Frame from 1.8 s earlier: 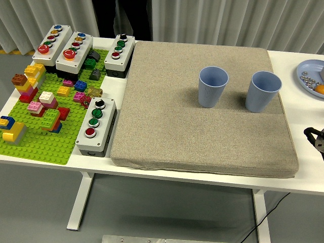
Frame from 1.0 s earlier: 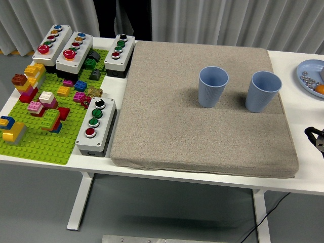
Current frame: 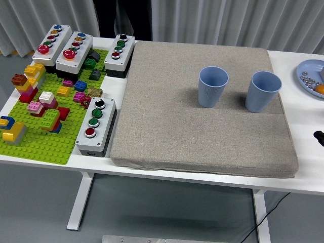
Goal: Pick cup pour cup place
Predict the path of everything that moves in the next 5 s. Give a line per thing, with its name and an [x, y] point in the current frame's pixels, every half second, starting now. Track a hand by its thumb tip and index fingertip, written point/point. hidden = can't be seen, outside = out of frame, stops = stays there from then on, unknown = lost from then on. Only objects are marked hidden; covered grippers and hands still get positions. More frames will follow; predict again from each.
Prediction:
right robot hand: outside [307, 55]/[323, 38] [302, 73]/[323, 55] [299, 102]/[323, 81] [284, 118]/[316, 96] [275, 118]/[305, 95] [268, 117]/[297, 94] [262, 114]/[292, 94] [255, 113]/[285, 93] [252, 110]/[282, 90] [252, 109]/[282, 90]

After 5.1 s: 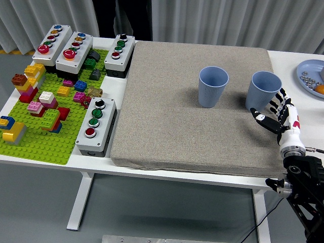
right robot hand: [252, 109]/[281, 90] [254, 106]/[283, 86] [254, 104]/[282, 84] [254, 103]/[282, 83] [253, 102]/[281, 83] [252, 104]/[280, 86] [254, 103]/[281, 84] [254, 101]/[281, 82] [254, 101]/[281, 83] [252, 102]/[280, 85] [251, 101]/[278, 86]

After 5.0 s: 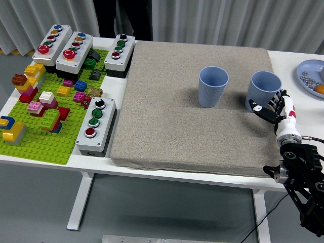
blue plastic cup: [262, 91] [262, 91] [262, 91] [262, 91] [259, 91] [260, 89] [258, 82] [256, 76] [251, 71] [246, 66] [242, 63]
right robot hand: [251, 101]/[278, 86] [251, 100]/[277, 86] [251, 100]/[277, 86] [249, 100]/[275, 87] [247, 99]/[273, 86] [248, 97]/[274, 84] [246, 93]/[271, 76] [245, 90]/[267, 69] [242, 86]/[262, 63] [238, 83]/[255, 57] [235, 80]/[251, 52]

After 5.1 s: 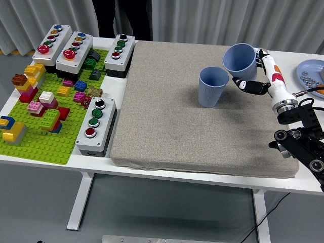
right robot hand: [234, 79]/[250, 52] [236, 79]/[250, 51] [234, 78]/[245, 49] [235, 76]/[245, 45] [234, 76]/[241, 45] [234, 77]/[239, 45] [235, 76]/[238, 44] stops

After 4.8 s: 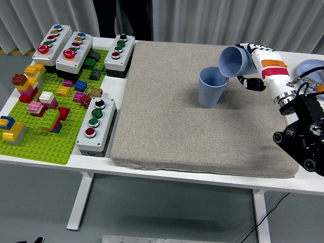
right robot hand: [239, 77]/[236, 46] [240, 76]/[237, 45] [240, 75]/[235, 44] [239, 75]/[233, 44] [237, 75]/[231, 45] [238, 74]/[232, 43] [239, 72]/[233, 42] [240, 72]/[233, 41] [239, 74]/[231, 44] stops

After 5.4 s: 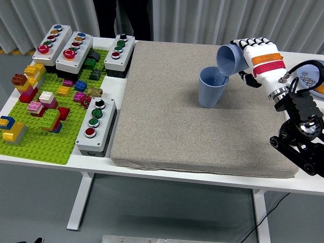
blue plastic cup: [236, 59] [238, 57] [238, 58] [238, 58] [239, 54] [249, 44] [267, 53] [264, 67] [262, 81] [264, 85] [264, 85]
right robot hand: [240, 72]/[231, 42] [242, 71]/[233, 41] [242, 71]/[233, 42] [242, 71]/[233, 42] [241, 69]/[237, 37] [243, 62]/[256, 29] [254, 64]/[281, 47] [251, 77]/[279, 60] [250, 90]/[276, 74] [252, 94]/[278, 78] [252, 94]/[277, 78]

